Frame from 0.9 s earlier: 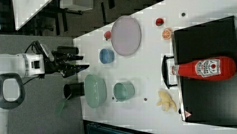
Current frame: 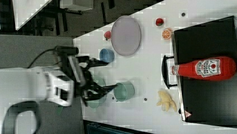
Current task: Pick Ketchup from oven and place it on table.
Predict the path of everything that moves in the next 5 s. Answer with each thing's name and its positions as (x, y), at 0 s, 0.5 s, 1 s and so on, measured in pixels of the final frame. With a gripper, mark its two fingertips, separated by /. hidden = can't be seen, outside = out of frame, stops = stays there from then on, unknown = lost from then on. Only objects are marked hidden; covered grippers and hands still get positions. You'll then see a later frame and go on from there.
red plush ketchup bottle: (205, 69) (205, 69) (205, 69) (204, 69) (197, 69) (179, 71) (124, 49) (105, 54) (125, 65) (142, 74) (143, 73)
black robot gripper: (109, 63)/(118, 86) (145, 61)/(152, 86) (182, 58)/(187, 87) (198, 58)/(200, 83) (194, 59)/(195, 79) (179, 61)/(179, 81) (118, 43)/(126, 60) (100, 48)/(108, 61) (121, 59)/(128, 70) (134, 67)/(140, 76) (114, 58)/(121, 70)

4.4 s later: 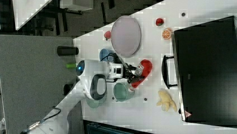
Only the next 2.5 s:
red plush ketchup bottle: (141, 74) (143, 73) (144, 72) stops
black robot gripper: (138, 68)/(143, 78) (118, 60)/(125, 71) (98, 52)/(106, 65) (78, 43)/(88, 58) (79, 45)/(88, 60) (80, 47)/(90, 62)

